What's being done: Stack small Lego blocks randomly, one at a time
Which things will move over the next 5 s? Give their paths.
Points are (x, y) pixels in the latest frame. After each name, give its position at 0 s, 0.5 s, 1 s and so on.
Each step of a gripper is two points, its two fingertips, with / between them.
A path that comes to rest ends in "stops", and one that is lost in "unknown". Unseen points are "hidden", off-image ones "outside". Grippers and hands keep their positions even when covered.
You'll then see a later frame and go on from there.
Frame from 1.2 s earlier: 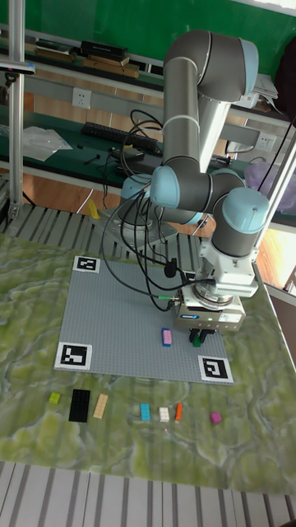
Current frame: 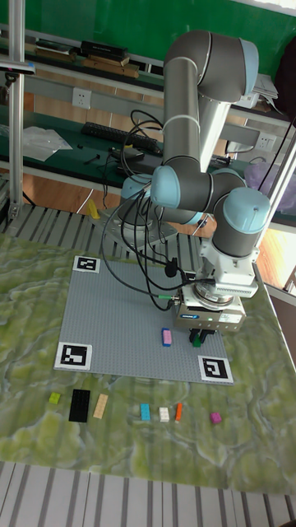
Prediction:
robot gripper: (191, 341)/(202, 342) (191, 343)/(202, 344) (192, 344)/(202, 344) (192, 344)/(202, 345) (192, 344)/(203, 345) (190, 343)/(204, 344) (187, 342)/(205, 342) (185, 341)/(206, 341) (190, 339)/(211, 340) (194, 337)/(215, 338) (198, 338)/(216, 340)

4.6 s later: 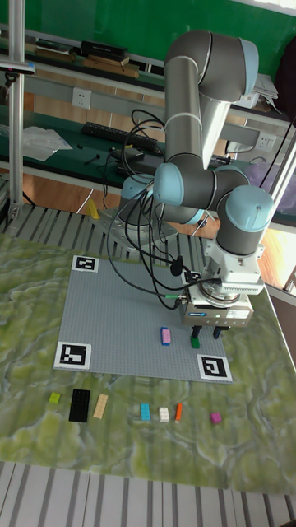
robot gripper: (195, 337)/(216, 338) (198, 339)/(216, 340) (202, 340)/(216, 342) (201, 341)/(217, 342) (199, 341)/(218, 342) (198, 340)/(219, 342) (199, 337)/(220, 339) (206, 338)/(226, 339) (216, 343)/(234, 344) (214, 340)/(227, 341) (211, 337)/(221, 338)

